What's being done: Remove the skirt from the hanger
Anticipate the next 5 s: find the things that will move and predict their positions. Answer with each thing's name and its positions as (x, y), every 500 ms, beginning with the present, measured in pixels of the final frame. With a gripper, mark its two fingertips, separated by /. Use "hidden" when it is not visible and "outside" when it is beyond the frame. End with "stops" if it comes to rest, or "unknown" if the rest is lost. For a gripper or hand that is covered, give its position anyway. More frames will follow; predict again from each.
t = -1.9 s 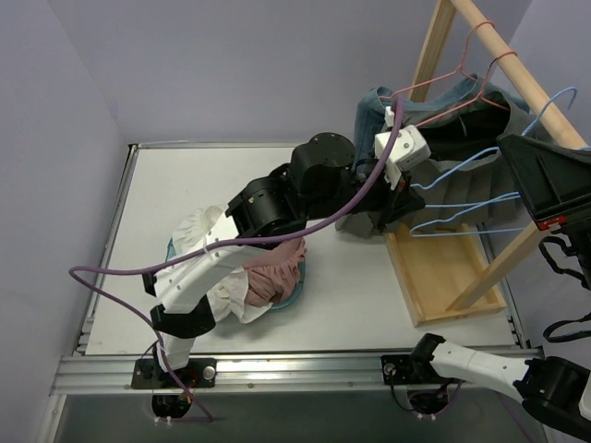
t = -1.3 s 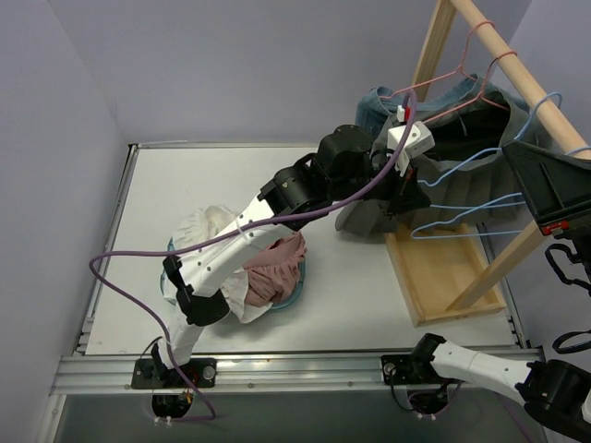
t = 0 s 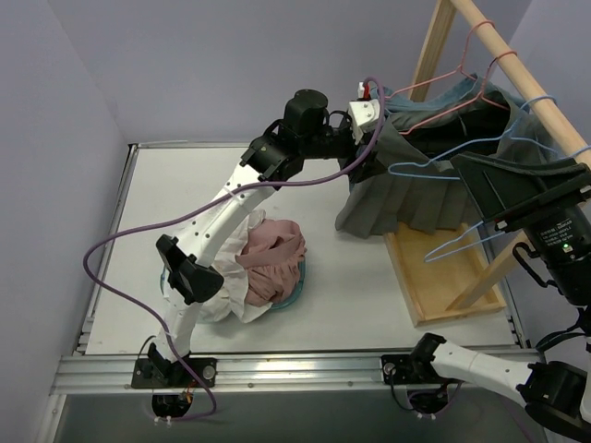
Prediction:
pink wire hanger: (473, 111) (474, 110) (471, 106) (471, 106) (471, 106) (471, 106) (471, 106) (472, 107) (477, 112) (481, 104) (468, 87)
blue wire hanger: (491, 150) (495, 167) (495, 155) (495, 165) (496, 167) (494, 161) (496, 164) (493, 157) (493, 159) (498, 170) (494, 168)
robot's left gripper: (377, 142)/(387, 170) (385, 133)/(396, 162) (391, 144)/(400, 166) (402, 139)/(405, 151) (385, 144)/(391, 167) (362, 120)/(374, 148) (371, 125)/(384, 151) (401, 125)/(409, 147) (415, 153)/(416, 155) (418, 146)/(419, 147) (399, 126)/(400, 127)
robot's right gripper: (457, 155)/(461, 152) (452, 156)/(455, 154) (452, 156)/(455, 154) (452, 156)/(455, 155) (444, 161)/(447, 159) (441, 162)/(445, 160) (441, 163)/(444, 161) (435, 163)/(439, 162) (436, 163)/(440, 162) (445, 166)/(448, 165) (450, 165)/(461, 162)

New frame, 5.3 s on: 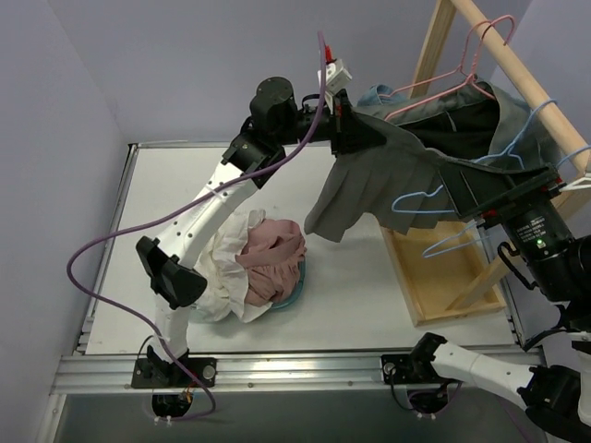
grey pleated skirt: (434, 162) (379, 199) (344, 223) (339, 228) (335, 232) (348, 232) (366, 231) (365, 234) (352, 246) (303, 233) (221, 217)
pink wire hanger: (460, 95) (408, 132) (377, 158) (377, 164) (377, 171) (392, 172) (409, 173) (414, 179) (419, 181) (417, 185) (430, 193)
robot's left gripper: (386, 137)/(386, 138) (341, 169)/(342, 170) (301, 188)/(302, 189) (295, 197)/(296, 198) (297, 198)/(303, 206) (282, 222)/(293, 240) (294, 231)/(302, 248) (306, 246)/(306, 246) (286, 241)/(286, 241) (286, 181)/(286, 181) (174, 110)/(174, 110)
robot's right gripper: (438, 158)/(454, 160) (382, 138)/(413, 146) (351, 149)/(381, 153) (366, 138)/(390, 141) (367, 141)/(368, 141) (407, 139)/(408, 139) (422, 135)/(423, 136) (427, 131)/(428, 131) (448, 133)/(448, 133) (399, 122)/(399, 122) (461, 126)/(461, 126)

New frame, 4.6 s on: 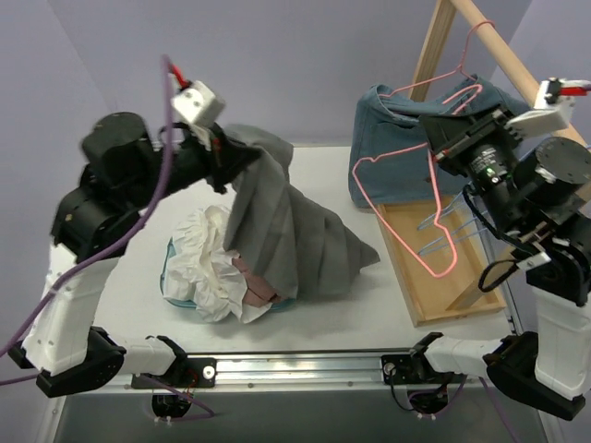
grey pleated skirt: (288, 226) (196, 214) (234, 227) (249, 244) (250, 248) (251, 255) (252, 261) stops
pink wire hanger: (416, 187) (436, 195) (428, 193) (428, 195) (412, 191) (404, 188) (396, 186) (392, 185) (386, 191) (380, 190) (376, 182)
blue wire hanger: (501, 174) (497, 168) stops
robot's left gripper: (258, 151)/(258, 151) (167, 108)/(167, 108) (231, 171)/(231, 171) (243, 239)/(243, 239) (249, 264)/(257, 263) (270, 239)/(282, 243) (234, 225)/(236, 225) (230, 233)/(243, 234) (303, 208)/(313, 222) (315, 186)/(329, 202) (332, 199)/(343, 211)
robot's right gripper: (425, 117)/(425, 117) (453, 127)/(453, 127) (441, 132)/(441, 132) (447, 134)/(447, 134) (408, 142)/(408, 142) (387, 148)/(387, 148) (389, 147)/(389, 147) (393, 150)/(393, 150) (380, 151)/(380, 151) (377, 153)/(377, 153) (375, 144)/(375, 144)

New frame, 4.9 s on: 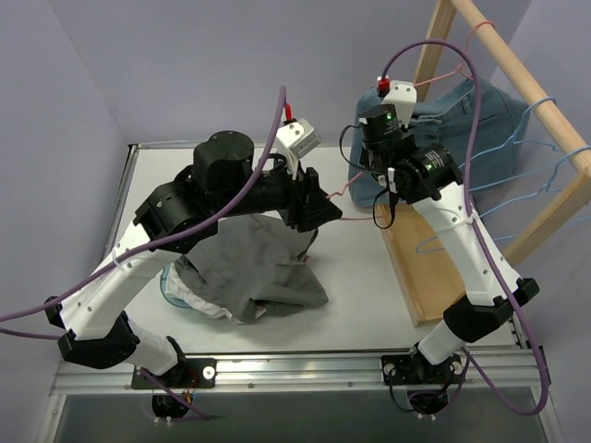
blue denim skirt: (430, 140) (430, 140) (430, 140) (430, 140) (430, 140) (430, 140) (430, 140) (430, 142) (438, 144) (448, 135) (447, 143)
pink wire hanger: (377, 183) (374, 176) (405, 164) (468, 128) (481, 133) (485, 141) (479, 143) (487, 141) (482, 139) stops
pink wire hanger: (450, 81) (450, 81) (450, 81) (450, 81) (450, 81) (450, 81) (450, 81) (450, 82) (455, 84) (466, 89) (467, 84)
robot's left gripper: (329, 198)/(342, 213) (322, 193)/(323, 194) (339, 182)/(340, 183) (388, 147)/(389, 148) (410, 159)/(410, 159) (344, 125)/(357, 141) (339, 92)/(348, 111) (362, 102)/(371, 124) (379, 106)/(389, 128) (412, 131)/(413, 133) (409, 127)/(411, 129)
robot's right gripper: (375, 146)/(375, 146) (357, 140)/(397, 145) (438, 133)/(474, 141) (520, 148)/(536, 148) (518, 147)/(533, 151) (509, 146)/(528, 154) (483, 141)/(506, 150) (475, 139)/(497, 148) (470, 141)/(493, 149) (471, 144)/(494, 152) (478, 148)/(500, 156)

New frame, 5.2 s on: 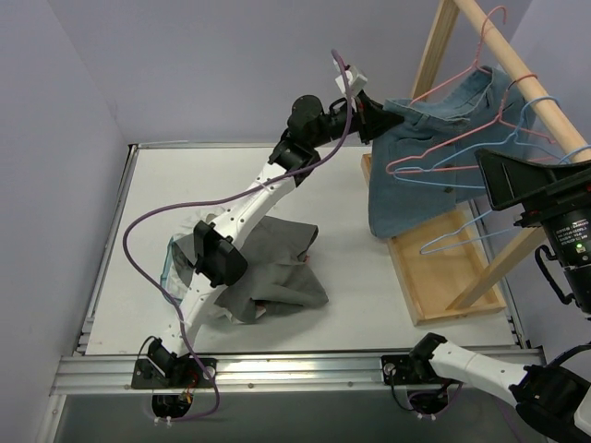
blue denim skirt: (445, 150) (434, 128) (384, 173) (344, 208) (339, 218) (340, 223) (342, 221) (343, 220) (307, 218) (233, 217) (182, 229)
pink wire hanger: (482, 142) (481, 139) (483, 144) (485, 148) (486, 148) (488, 148) (488, 151) (488, 153) (486, 150) (484, 147) (483, 146)
pink wire hanger: (466, 79) (456, 69) (411, 106) (376, 141) (370, 154) (375, 161) (383, 163) (390, 165) (392, 169) (400, 172) (412, 175)
blue wire hanger: (494, 160) (494, 160) (495, 162) (497, 165) (497, 167) (497, 166) (498, 167) (499, 169) (500, 171) (499, 170) (496, 163)
robot's left gripper: (402, 113)/(403, 114) (389, 106)/(390, 108) (338, 144)/(340, 146) (297, 179)/(298, 181) (296, 189)/(298, 192) (295, 195)/(296, 198) (285, 211)/(291, 222) (278, 212)/(278, 212) (240, 190)/(241, 190) (196, 153)/(196, 153) (170, 159)/(170, 159)
robot's right gripper: (481, 148)/(503, 156) (482, 147)/(506, 157) (414, 137)/(450, 145) (367, 135)/(396, 139) (376, 123)/(402, 128) (366, 132)/(366, 132) (395, 132)/(396, 132) (425, 132)/(426, 133) (456, 134)/(456, 135) (397, 102)/(397, 102) (441, 107)/(441, 107)

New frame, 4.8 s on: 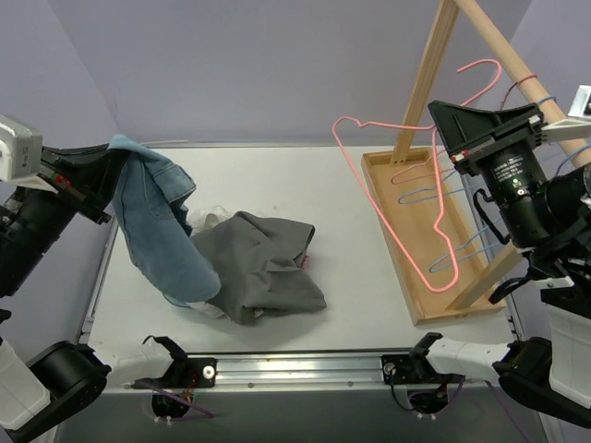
blue denim skirt: (159, 220) (217, 243) (232, 227) (233, 253) (238, 260) stops
pink wire hanger: (413, 174) (410, 178) (418, 183) (412, 186) (408, 191) (372, 183) (349, 183) (340, 188) (346, 180) (365, 160) (399, 120)
robot's left gripper: (137, 142)/(138, 142) (210, 166)/(210, 166) (228, 142)/(228, 142) (233, 190)/(233, 190) (243, 266)/(243, 266) (216, 245)/(238, 241) (234, 196)/(252, 202) (289, 177)/(305, 197) (306, 204)/(326, 225) (300, 190)/(300, 191) (351, 148)/(351, 148)
robot's right gripper: (433, 104)/(433, 104) (430, 113)/(430, 113) (437, 118)/(437, 118) (429, 126)/(429, 126) (425, 133)/(425, 133) (376, 137)/(376, 137) (354, 143)/(354, 143) (345, 157)/(345, 157) (351, 149)/(351, 149) (342, 141)/(380, 149) (466, 131)/(466, 131)

